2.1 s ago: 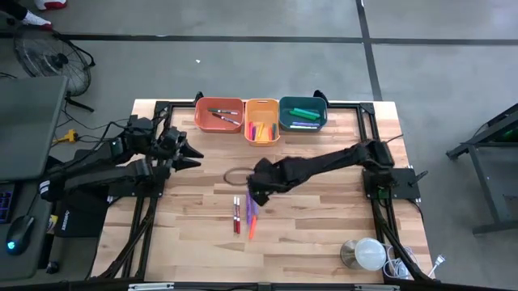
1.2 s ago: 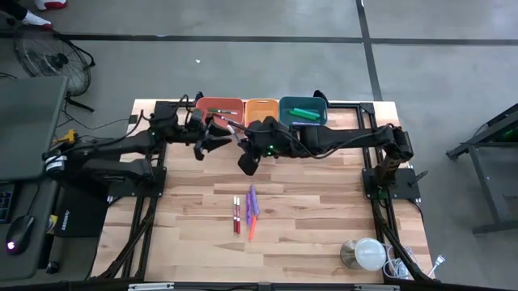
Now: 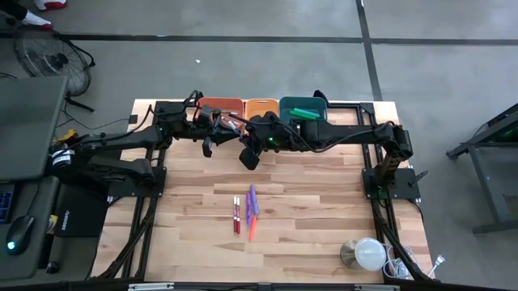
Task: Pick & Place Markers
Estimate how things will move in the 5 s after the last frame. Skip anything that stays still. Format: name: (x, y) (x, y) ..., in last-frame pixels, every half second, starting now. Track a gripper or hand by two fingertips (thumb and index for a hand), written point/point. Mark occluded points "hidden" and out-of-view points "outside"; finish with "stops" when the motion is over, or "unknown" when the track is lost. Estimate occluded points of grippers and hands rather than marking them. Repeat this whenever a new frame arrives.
blue-capped white marker: (237, 133) (237, 133) (236, 133) (232, 123) (228, 114) (224, 105) hidden hidden hidden hidden (223, 117)
robot's left gripper: (241, 133)/(241, 134) (241, 131)/(240, 136) (241, 133)/(240, 134) (241, 133)/(240, 134) (236, 117)/(236, 118) (226, 100)/(227, 101) (224, 104)/(225, 105) (221, 109)/(221, 110) (219, 117)/(219, 118) (216, 117)/(216, 121) (211, 118)/(212, 122)
robot's right gripper: (241, 139)/(241, 138) (240, 140)/(241, 139) (239, 140)/(239, 139) (236, 145)/(240, 137) (262, 125)/(269, 116) (279, 116)/(284, 107) (285, 119)/(288, 109) (286, 116)/(290, 106) (286, 116)/(290, 107) (286, 117)/(289, 108) (288, 120)/(292, 111)

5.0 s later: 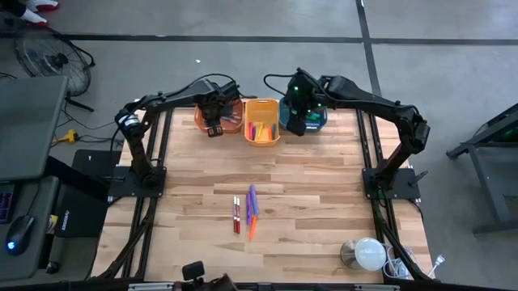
robot's left gripper: (211, 118)/(212, 122) (212, 120)/(214, 124) (203, 132)/(204, 137) (194, 145)/(195, 150) (192, 148)/(192, 152) stops
robot's right gripper: (288, 120)/(292, 111) (286, 135)/(290, 126) (279, 157)/(284, 149) (249, 180)/(256, 173) (244, 193)/(252, 188) (250, 199)/(258, 194) (251, 204)/(260, 199) (253, 205)/(261, 200) (267, 209)/(276, 204) (269, 209)/(277, 205) (274, 206)/(276, 205)

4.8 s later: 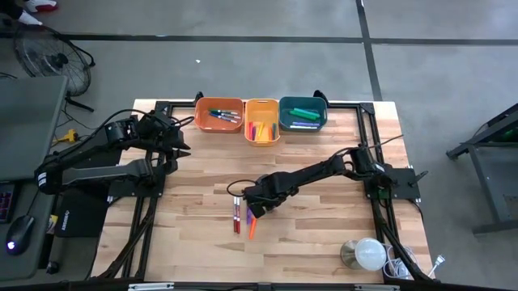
hand on the right: outside outside outside outside outside (342, 286)/(344, 273) (338, 281)/(336, 264) (337, 280)/(335, 264) (338, 287)/(342, 274) outside outside
robot's right gripper: (274, 207)/(276, 205) (273, 206)/(275, 205) (277, 194)/(279, 192) (300, 158)/(302, 156) (311, 119)/(312, 117) (312, 107)/(313, 105) (307, 117)/(307, 115) (307, 119)/(308, 115) (307, 115)/(309, 110) (304, 113)/(308, 109) (312, 124)/(317, 119)

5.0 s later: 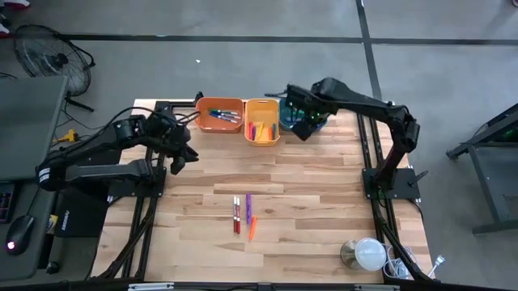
robot's left gripper: (197, 155)/(198, 159) (198, 167)/(200, 170) (211, 175)/(214, 176) (229, 197)/(232, 198) (234, 202)/(238, 203) (228, 206)/(233, 207) (230, 208)/(235, 209) (232, 207)/(236, 208) (232, 206)/(237, 207) (233, 207)/(237, 208) (229, 210)/(233, 211)
robot's right gripper: (312, 124)/(317, 119) (311, 131)/(316, 125) (336, 105)/(342, 99) (349, 97)/(354, 90) (327, 120)/(329, 113) (327, 139)/(329, 132) (323, 157)/(324, 150) stops

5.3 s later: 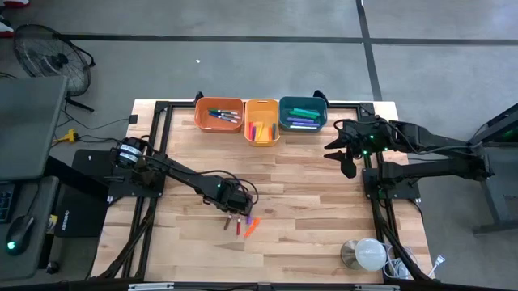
brown-capped white marker: (231, 213) (229, 214) (228, 216) (229, 216) (229, 216) (229, 216) (229, 216) (230, 216) (230, 216) (229, 205) (225, 171)
robot's left gripper: (229, 210)/(232, 211) (230, 210)/(231, 211) (229, 204)/(229, 204) (235, 207)/(235, 207) (230, 207)/(238, 213) (224, 213)/(232, 220) (227, 215)/(233, 221) (231, 217)/(233, 218) (231, 215)/(232, 215) (231, 204)/(232, 205) (225, 167)/(226, 168)

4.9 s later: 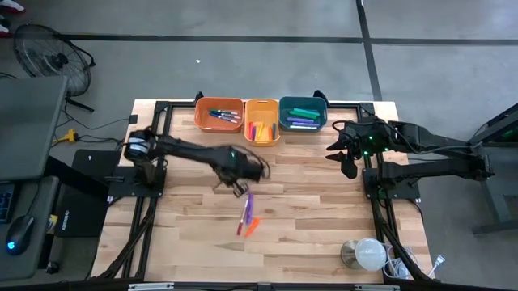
brown-capped white marker: (226, 177) (220, 145) (221, 135) (222, 126) (223, 120) (219, 127) (219, 128) (219, 128) hidden (219, 128) (219, 128)
hand on the left: outside outside outside outside (194, 285)/(195, 264) (191, 286)/(189, 267) (185, 289)/(179, 283) outside outside outside outside
robot's left gripper: (227, 176)/(228, 177) (222, 142)/(223, 143) (219, 120)/(219, 121) (222, 110)/(222, 111) (221, 111)/(221, 112) (215, 109)/(214, 114) (207, 118)/(207, 124) (213, 132)/(216, 137) (225, 152)/(230, 157) (233, 171)/(237, 175) (233, 202)/(237, 206)
robot's right gripper: (325, 157)/(326, 151) (324, 154)/(326, 148) (324, 148)/(327, 143) (325, 142)/(329, 137) (324, 141)/(328, 136) (320, 146)/(324, 141) (321, 146)/(325, 141) (322, 150)/(325, 144) (324, 155)/(326, 149) stops

